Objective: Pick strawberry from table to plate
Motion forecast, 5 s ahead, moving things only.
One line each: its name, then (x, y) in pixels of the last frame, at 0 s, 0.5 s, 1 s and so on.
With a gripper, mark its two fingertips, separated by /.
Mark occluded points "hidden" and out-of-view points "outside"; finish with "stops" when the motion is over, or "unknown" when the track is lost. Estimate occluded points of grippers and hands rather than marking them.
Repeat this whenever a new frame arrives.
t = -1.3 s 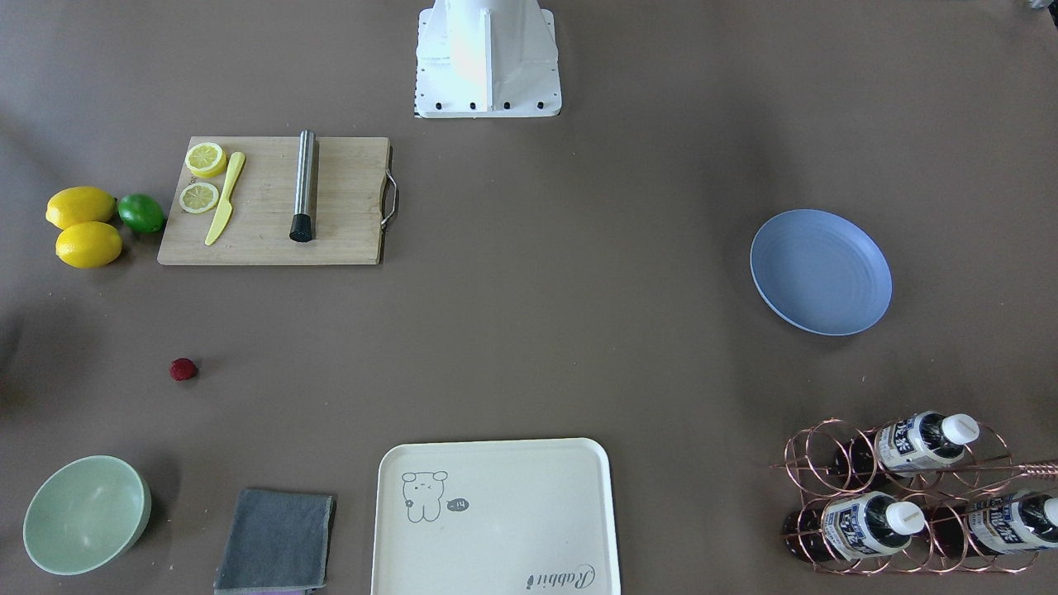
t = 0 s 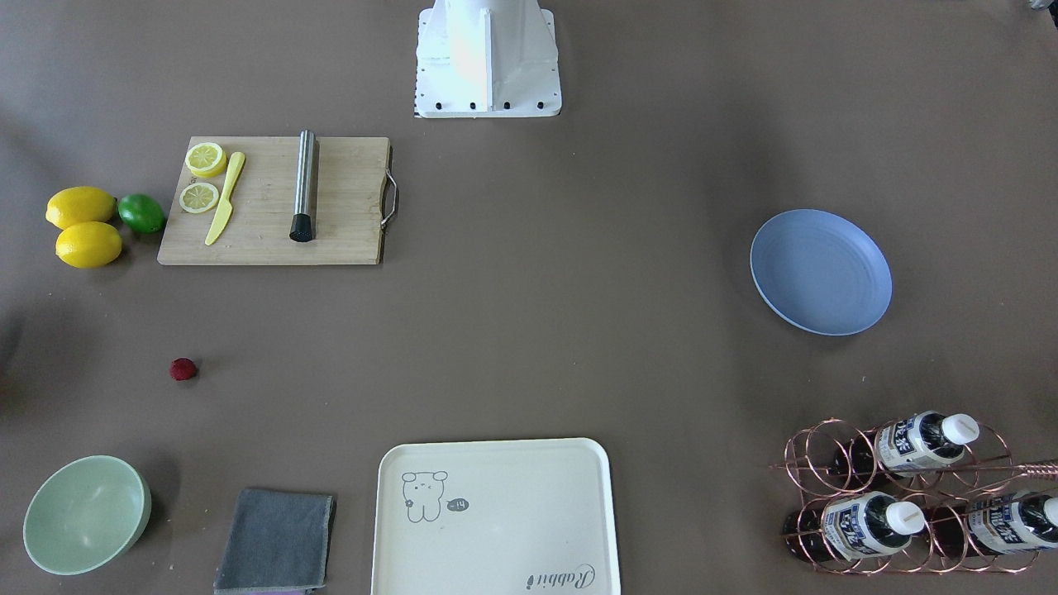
blue plate: (822, 271) (822, 271) (822, 271) (822, 271) (822, 271) (822, 271) (822, 271) (818, 272) (791, 279) (752, 286) (634, 299)
robot's left gripper: outside outside outside outside outside/(1033, 226) (986, 282)/(934, 266) (913, 286)/(866, 270) (888, 283)/(855, 270) (867, 280)/(858, 276) (821, 299)/(818, 297) (701, 331)/(698, 330)

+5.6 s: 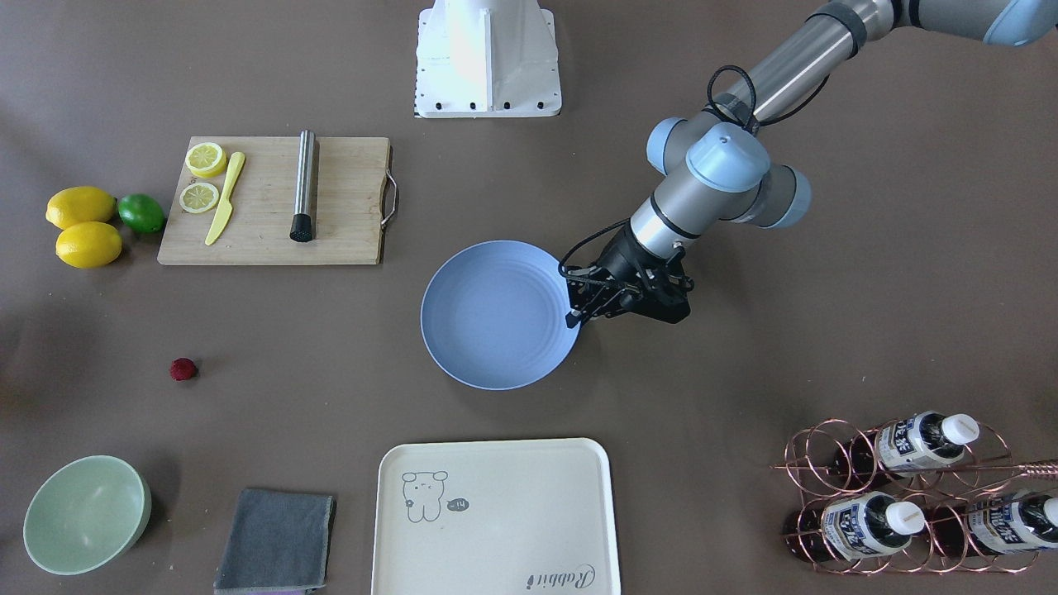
red strawberry: (183, 369) (183, 369) (183, 369) (183, 369) (183, 369) (183, 369) (183, 369) (183, 369) (183, 369) (191, 368) (209, 365)
robot's left gripper: (568, 321)/(565, 320) (547, 317)/(544, 316) (559, 317)/(556, 316) (570, 317)/(558, 313) (688, 324)/(635, 307) (906, 324)/(844, 302) outside/(1012, 260) outside/(1019, 231) outside/(1018, 223) stops
robot's right gripper: outside outside outside outside outside (65, 324)/outside (142, 347)/(70, 342) (190, 367)/(126, 364) (207, 368)/(151, 365) (207, 378)/(156, 376) (206, 376)/(176, 374)

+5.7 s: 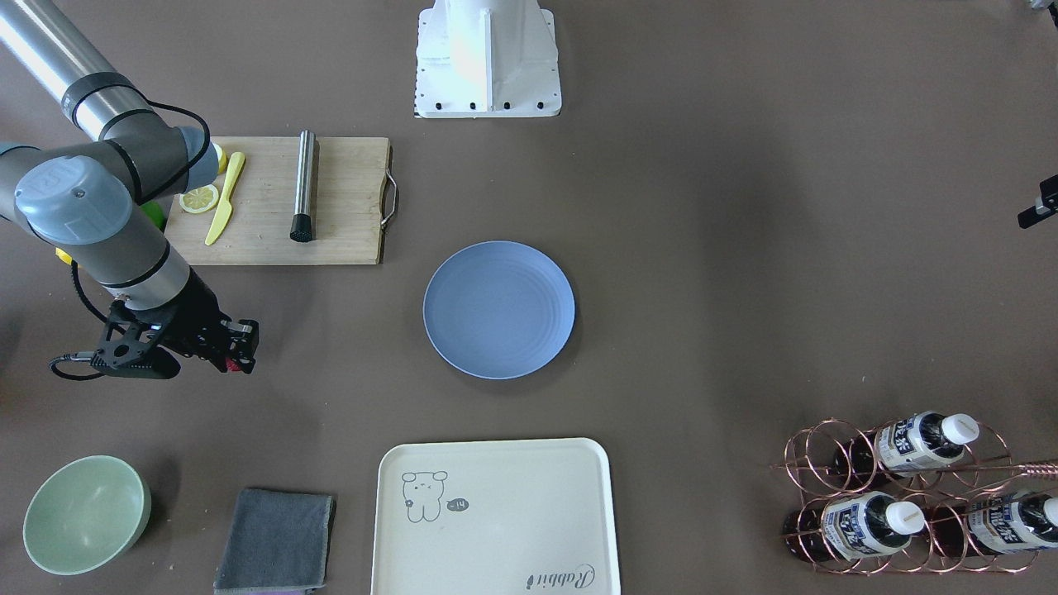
red strawberry: (235, 362) (341, 350) (423, 321) (495, 296) (500, 298) stops
robot's left gripper: outside/(1017, 221) outside/(1016, 209) outside/(1037, 210) outside outside outside outside outside stops
robot's right gripper: (249, 368)/(229, 367) (358, 359)/(338, 356) (457, 323)/(436, 319) (507, 307)/(488, 304) (510, 310)/(491, 306) (511, 308)/(491, 304) (532, 306)/(477, 299) (484, 315)/(418, 307) (242, 324)/(163, 323) (21, 295)/outside outside

